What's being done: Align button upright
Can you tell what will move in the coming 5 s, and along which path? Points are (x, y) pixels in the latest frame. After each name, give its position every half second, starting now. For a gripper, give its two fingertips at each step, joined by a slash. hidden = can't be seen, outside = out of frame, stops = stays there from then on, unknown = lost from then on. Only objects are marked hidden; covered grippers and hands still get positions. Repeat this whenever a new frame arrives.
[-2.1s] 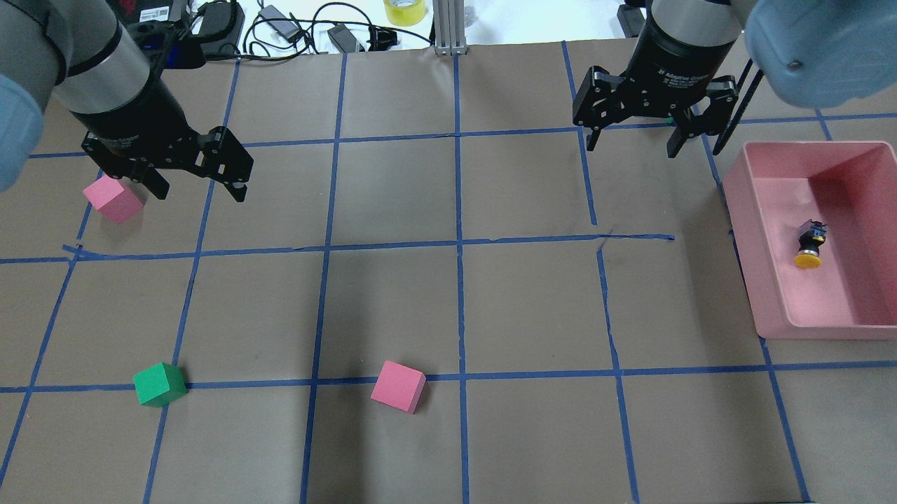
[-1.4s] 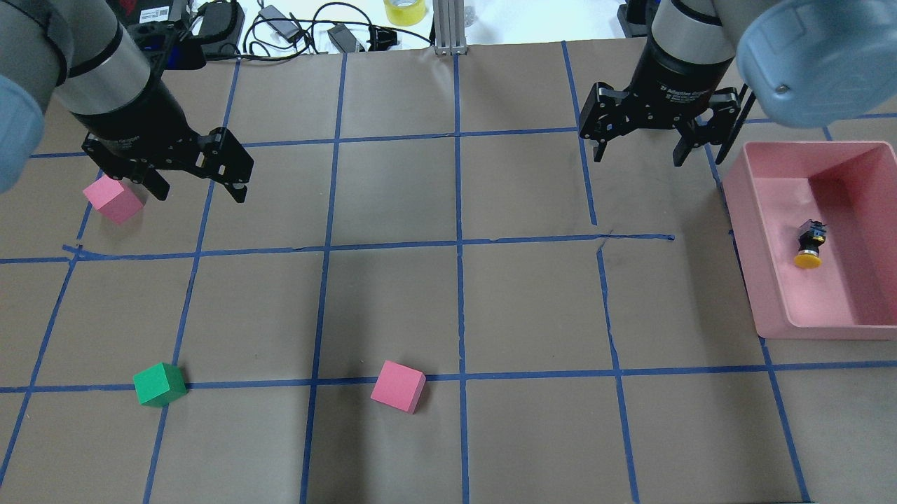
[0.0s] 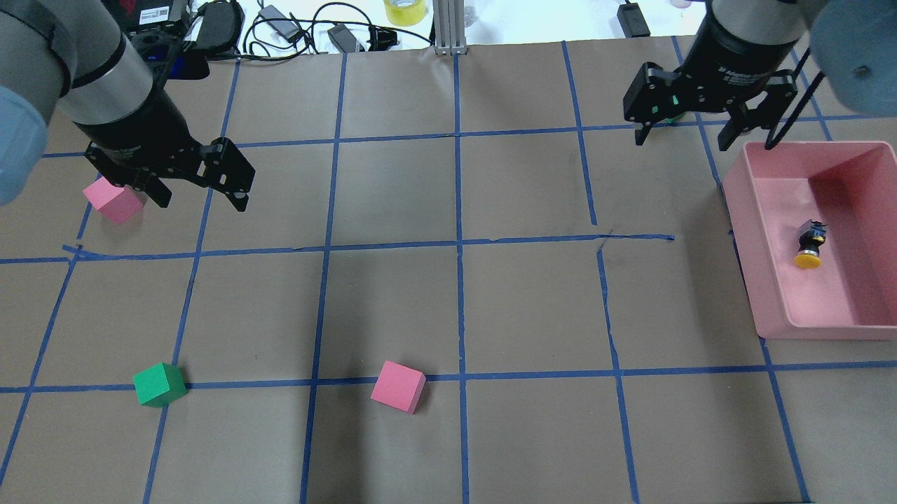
robot's right gripper: (640, 141)/(716, 147) (780, 135)/(847, 135) (792, 173)/(851, 176) (786, 215)/(843, 218) (779, 244)/(829, 248) (790, 249)/(811, 251) (832, 219)/(833, 219) (829, 221)/(840, 222) (798, 246)/(850, 249) (791, 255)/(845, 258) (802, 247)/(850, 239)

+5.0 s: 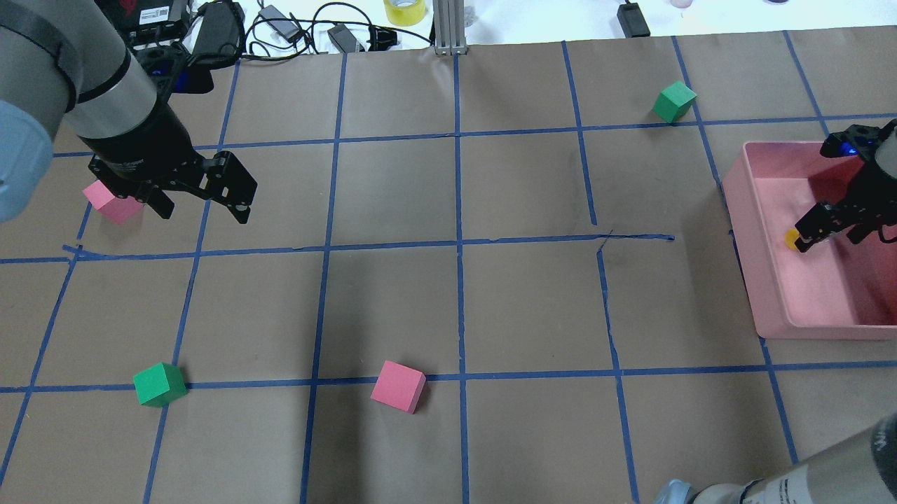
robot's right gripper: (801, 248)/(850, 241) (807, 247)/(832, 217) (812, 239)/(823, 200) (803, 236)/(802, 192) (802, 235)/(789, 189) (801, 252)/(785, 207) (802, 264)/(785, 220) (789, 265)/(773, 221) (774, 276)/(759, 234) (779, 266)/(775, 256) (796, 248)/(796, 248)

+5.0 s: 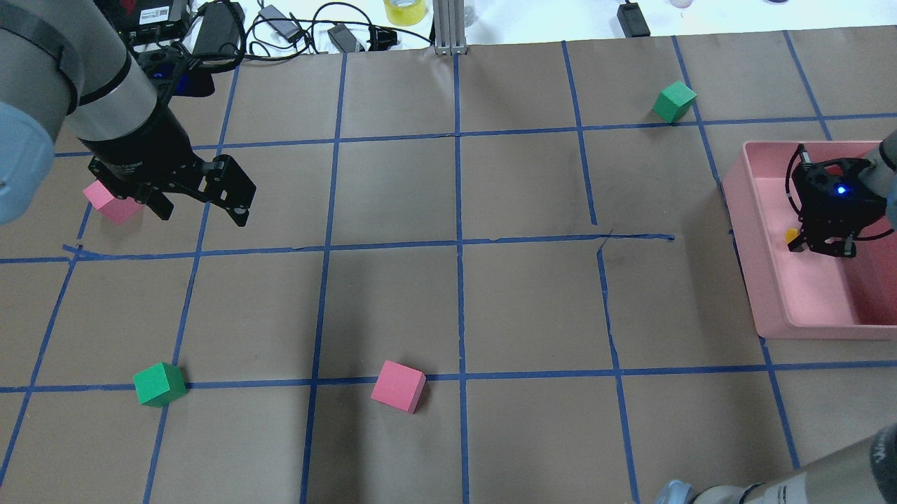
robot's left gripper: (171, 214)/(241, 220) (172, 211)/(242, 216) (172, 207)/(242, 212) (170, 198)/(240, 204) (159, 172)/(231, 177) (152, 160)/(226, 166) (151, 162)/(226, 168) (150, 164)/(225, 170) (150, 168)/(225, 174) (150, 170)/(225, 176) (152, 176)/(226, 183)
robot's right gripper: (793, 250)/(793, 250) (827, 221)/(827, 221) (824, 215)/(824, 215) (806, 247)/(795, 210) (801, 263)/(788, 219) (793, 274)/(780, 231) (802, 274)/(790, 231) (814, 276)/(801, 233) (817, 278)/(802, 235) (817, 279)/(799, 235) (842, 286)/(823, 242)

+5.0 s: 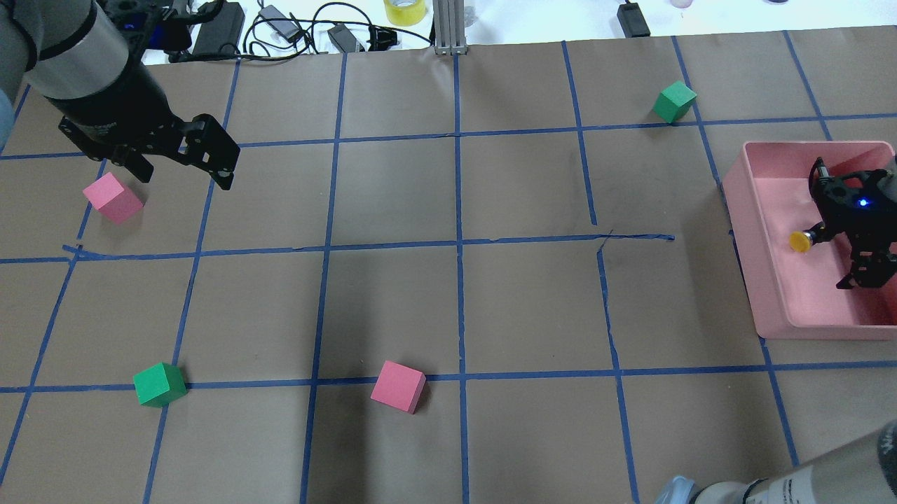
robot's left gripper: (152, 176)/(226, 182) (152, 185)/(227, 191) (151, 188)/(226, 195) (151, 188)/(226, 195) (151, 190)/(226, 196) (148, 194)/(223, 201) (144, 196)/(219, 204) (139, 204)/(216, 212) stops
robot's right gripper: (839, 285)/(821, 241) (852, 289)/(832, 245) (852, 289)/(832, 245) (852, 291)/(832, 247) (857, 299)/(836, 254) (858, 295)/(838, 251) (866, 276)/(849, 230) (868, 269)/(852, 223) (869, 258)/(852, 212) stops

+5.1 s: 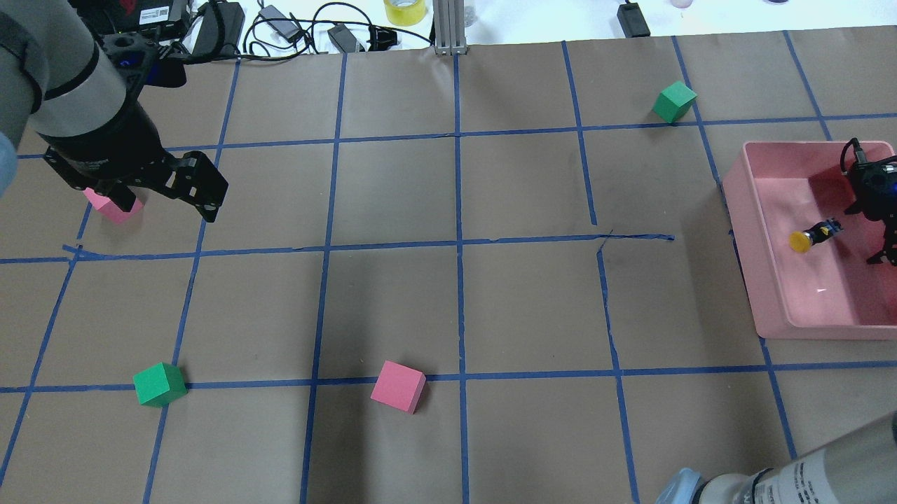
robot's left gripper: (133, 205)/(210, 214) (133, 205)/(210, 215) (133, 208)/(210, 217) (133, 208)/(210, 218) (133, 212)/(210, 221) (130, 218)/(208, 227) (131, 225)/(208, 235) stops
robot's right gripper: (872, 260)/(852, 214) (872, 263)/(852, 217) (852, 260)/(836, 215) (831, 257)/(816, 212) (817, 261)/(801, 216) (814, 264)/(798, 220) (813, 266)/(797, 221) (811, 267)/(796, 223) (806, 265)/(791, 220) (801, 267)/(787, 225) (801, 261)/(796, 248)

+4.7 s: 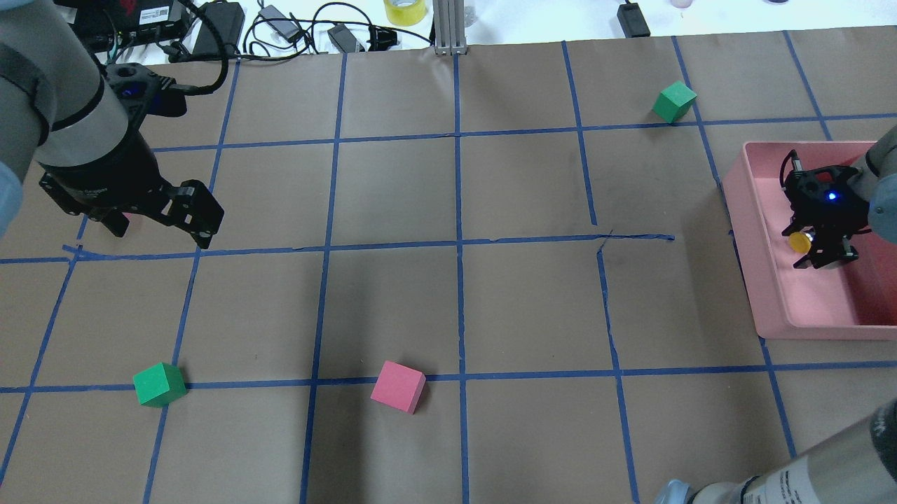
yellow and black push button: (814, 235) hidden hidden hidden hidden hidden hidden hidden (457, 197) (453, 203) (447, 210)
robot's right gripper: (799, 267)/(787, 234) (803, 255)/(802, 252) (819, 242)/(818, 239) (849, 220)/(848, 217) (842, 205)/(841, 202) (736, 186)/(735, 183) (609, 193)/(608, 190) (523, 196)/(522, 193) (455, 207)/(455, 204) (436, 214)/(436, 211) (434, 223)/(434, 220)

